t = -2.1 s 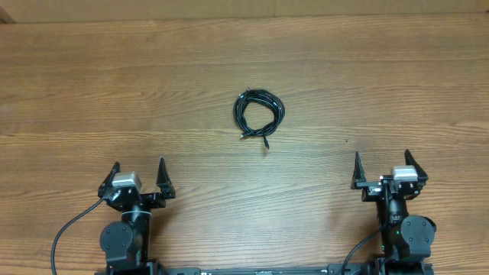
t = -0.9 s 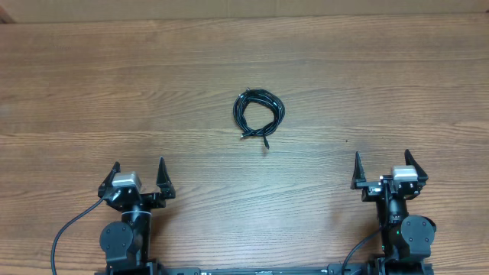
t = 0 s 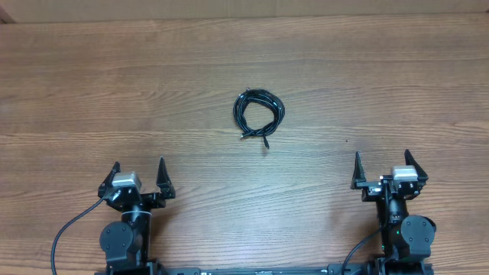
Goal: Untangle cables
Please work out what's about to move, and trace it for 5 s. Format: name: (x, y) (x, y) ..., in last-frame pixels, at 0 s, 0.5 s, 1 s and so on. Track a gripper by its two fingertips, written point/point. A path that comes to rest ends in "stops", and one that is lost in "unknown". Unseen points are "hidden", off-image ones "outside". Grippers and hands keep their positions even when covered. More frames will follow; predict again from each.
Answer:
black cable bundle: (259, 114) (259, 114) (259, 114) (259, 114) (259, 114) (259, 114) (259, 114) (259, 114) (259, 114) (262, 108) (269, 96)
robot's left gripper: (119, 163)/(160, 159) (119, 163)/(160, 159) (122, 163)/(161, 158) (135, 183)/(173, 178) (108, 160)/(157, 157) (118, 112)/(162, 102) (179, 93)/(215, 87) (215, 112)/(248, 108) (213, 114)/(237, 109) (224, 113)/(227, 112) (232, 91)/(232, 91)
robot's right gripper: (359, 153)/(403, 150) (359, 153)/(403, 150) (354, 153)/(398, 148) (337, 160)/(374, 150) (338, 148)/(377, 122) (344, 150)/(381, 134) (354, 142)/(395, 131) (360, 143)/(401, 141) (357, 148)/(394, 148) (357, 150)/(393, 150) (363, 144)/(391, 144)

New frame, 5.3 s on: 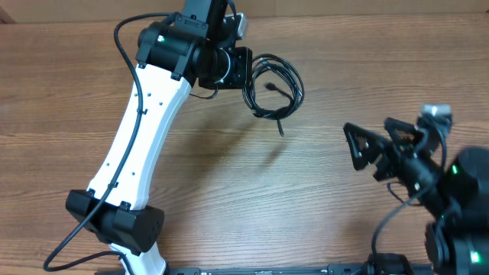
black cable bundle: (274, 89) (282, 89) (283, 88) (281, 91) (279, 94) (194, 90) (204, 76) (180, 87) (204, 84) (232, 80) (241, 81)
robot's left gripper: (250, 77)/(250, 77) (265, 78)/(266, 78) (267, 71)/(267, 71) (267, 71)/(267, 71) (271, 69)/(272, 69) (165, 64)/(165, 64) (162, 47)/(163, 47) (165, 44)/(166, 44) (200, 35)/(200, 35) (217, 34)/(218, 34) (223, 37)/(224, 37)
robot's right gripper: (346, 125)/(382, 119) (304, 113)/(327, 103) (304, 108)/(305, 108) (295, 106)/(318, 93) (305, 101)/(305, 101) (386, 76)/(386, 76) (338, 94)/(365, 84) (320, 89)/(339, 96) (317, 80)/(319, 93) (264, 90)/(271, 99) (238, 114)/(257, 95)

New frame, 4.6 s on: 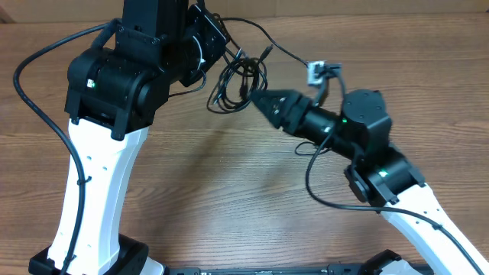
black cable bundle: (239, 79) (241, 82) (232, 84) (263, 108) (289, 114) (310, 100) (330, 97) (319, 110) (306, 130) (293, 150) (293, 150)
robot's left gripper: (220, 35)/(220, 35) (224, 38)/(224, 38) (223, 41)/(224, 41) (215, 44)/(234, 32) (202, 55)/(249, 66) (212, 59)/(257, 79) (284, 53)/(297, 90) (300, 63)/(306, 91) (298, 62)/(307, 89) (221, 15)/(255, 36) (204, 25)/(242, 44)
robot's right gripper: (252, 98)/(262, 100) (239, 113)/(259, 91) (250, 97)/(253, 94) (263, 88)/(263, 88) (288, 86)/(288, 86) (349, 43)/(349, 43) (339, 57)/(339, 57) (344, 71)/(344, 71) (311, 75)/(355, 59) (308, 110)/(343, 125) (309, 114)/(324, 149)

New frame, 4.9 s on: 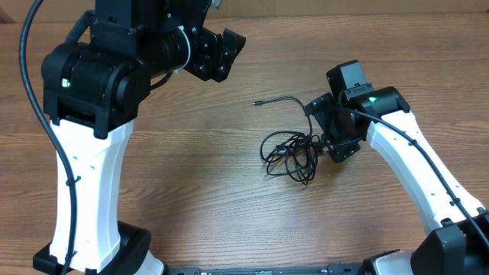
black cable bundle: (293, 150) (293, 150) (293, 150) (289, 149) (285, 143) (298, 76) (298, 76) (298, 76) (298, 76) (304, 84) (274, 115)
robot's left gripper: (204, 22)/(242, 42) (203, 30)/(240, 49) (203, 37)/(237, 54) (203, 43)/(236, 59) (203, 44)/(236, 60) (201, 43)/(234, 60) (201, 47)/(232, 62) (200, 52)/(230, 67) (199, 58)/(228, 73) stops
robot's right gripper: (309, 117)/(329, 150) (310, 132)/(317, 153) (316, 139)/(320, 153) (312, 146)/(313, 147) (301, 120)/(301, 120) (333, 71)/(333, 71) (287, 66)/(322, 67) (272, 99)/(299, 94) (289, 103)/(311, 92) (298, 113)/(298, 112) (301, 65)/(301, 65)

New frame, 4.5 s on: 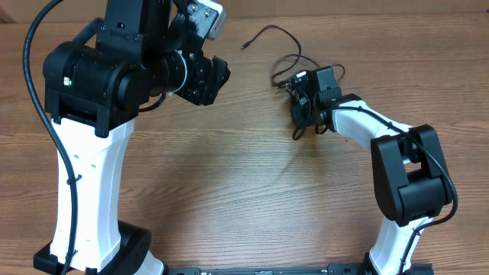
black cable bundle: (304, 84) (274, 115) (244, 146) (219, 170) (220, 170) (223, 151) (230, 74) (239, 101) (249, 128) (251, 134) (248, 134)
robot's left gripper: (199, 61)/(227, 75) (199, 61)/(227, 76) (213, 58)/(235, 69) (140, 29)/(180, 35) (110, 48)/(155, 52) (106, 51)/(154, 55) (100, 54)/(148, 58) (117, 45)/(179, 60) (191, 50)/(231, 80) (118, 23)/(178, 34) (95, 47)/(158, 54)
robot's right gripper: (298, 113)/(298, 112) (301, 65)/(301, 65) (298, 86)/(324, 75) (229, 185)/(238, 157) (199, 172)/(199, 149) (207, 133)/(207, 133) (271, 64)/(271, 64) (281, 34)/(281, 34) (299, 18)/(313, 5) (249, 101)/(282, 84) (266, 134)/(273, 130)

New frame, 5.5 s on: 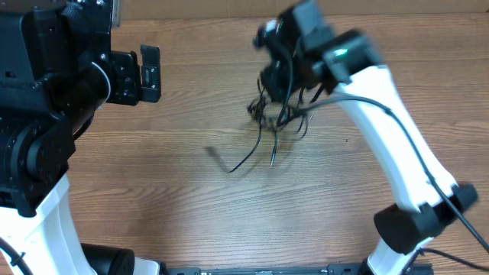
black cable bundle: (276, 116) (296, 99) (289, 93) (276, 92) (229, 72) (215, 62) (204, 56) (192, 50) (208, 42) (304, 63) (241, 141)
robot's left gripper: (94, 47)/(157, 54) (179, 45)/(219, 80) (246, 37)/(254, 82) (273, 52)/(273, 56) (228, 29)/(228, 29) (195, 4)/(195, 4) outside outside outside (73, 9)/(73, 9) (87, 18)/(87, 18)
robot's right gripper: (265, 75)/(265, 75) (298, 30)/(298, 30) (287, 31)/(288, 31) (279, 38)/(279, 38) (277, 30)/outside (245, 24)/(287, 20) outside/(252, 38) (208, 20)/(227, 60) (250, 61)/(250, 61) (309, 47)/(309, 47) (245, 101)/(283, 99)

